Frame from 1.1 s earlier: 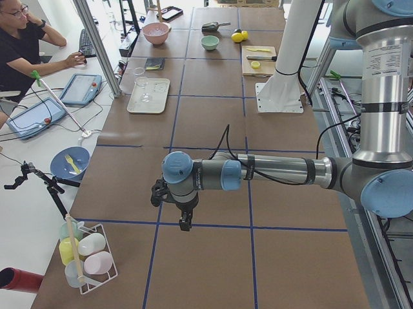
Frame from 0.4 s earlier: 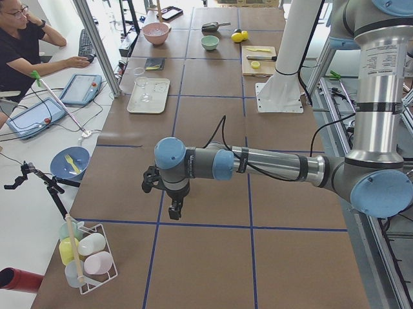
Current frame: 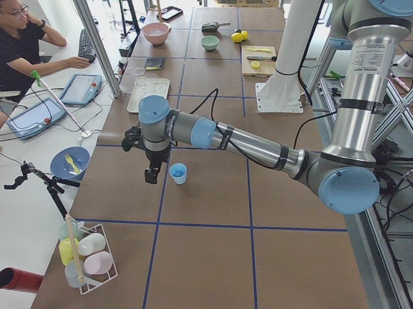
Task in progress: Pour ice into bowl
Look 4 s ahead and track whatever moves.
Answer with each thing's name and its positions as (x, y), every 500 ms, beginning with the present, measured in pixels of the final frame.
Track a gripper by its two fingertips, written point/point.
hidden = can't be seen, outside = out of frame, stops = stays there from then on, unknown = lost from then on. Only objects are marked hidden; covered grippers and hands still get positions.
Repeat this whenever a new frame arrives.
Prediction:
robot's left gripper: (155, 182)/(165, 163) (153, 156)/(164, 140) (170, 160)/(179, 144) (173, 158)/(180, 142) (173, 156)/(180, 139) (173, 155)/(180, 139) (173, 156)/(180, 139) (174, 155)/(181, 139) (179, 155)/(186, 139)
robot's right gripper: (201, 7)/(199, 3) (200, 10)/(198, 8) (195, 20)/(195, 16) (197, 38)/(198, 33) (205, 41)/(207, 36) (209, 41)/(210, 36) (210, 43)/(211, 40) stops

